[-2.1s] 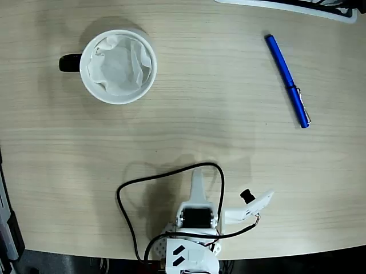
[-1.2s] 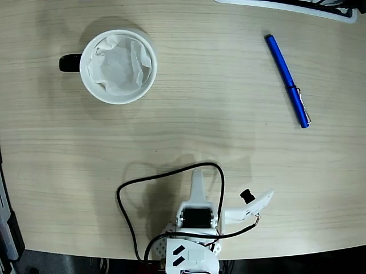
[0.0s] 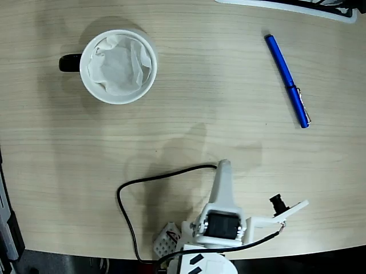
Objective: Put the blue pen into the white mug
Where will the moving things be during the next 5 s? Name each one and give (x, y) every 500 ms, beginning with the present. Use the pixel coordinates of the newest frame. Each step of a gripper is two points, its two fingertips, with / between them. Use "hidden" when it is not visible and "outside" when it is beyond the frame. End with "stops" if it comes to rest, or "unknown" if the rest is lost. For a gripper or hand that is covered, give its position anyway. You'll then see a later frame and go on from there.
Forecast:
blue pen: (287, 82) (287, 82) (287, 82) (287, 82) (287, 82) (286, 81) (289, 79) (293, 77) (290, 80) (297, 91) (290, 118)
white robot gripper: (225, 160)/(223, 162) (264, 139)/(258, 140) (283, 123)/(271, 127) (306, 114)/(287, 118) (317, 111)/(297, 113) (319, 107)/(299, 109) (315, 103)/(297, 106) (307, 104)/(294, 105) (307, 108)/(294, 110) (323, 116)/(311, 120) (319, 144)/(315, 146)

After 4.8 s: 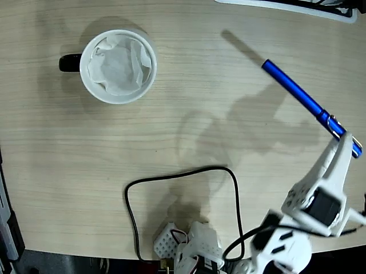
blue pen: (313, 108) (241, 137) (185, 145) (153, 121) (120, 97) stops
white robot gripper: (348, 133)/(337, 138) (257, 166)/(269, 163) (186, 174)/(211, 166) (147, 145)/(170, 134) (107, 115)/(129, 103) (92, 113)/(123, 98) (81, 116)/(124, 99) (159, 159)/(173, 158) (206, 152)/(209, 154) (205, 164)/(206, 166) (203, 169)/(203, 171)

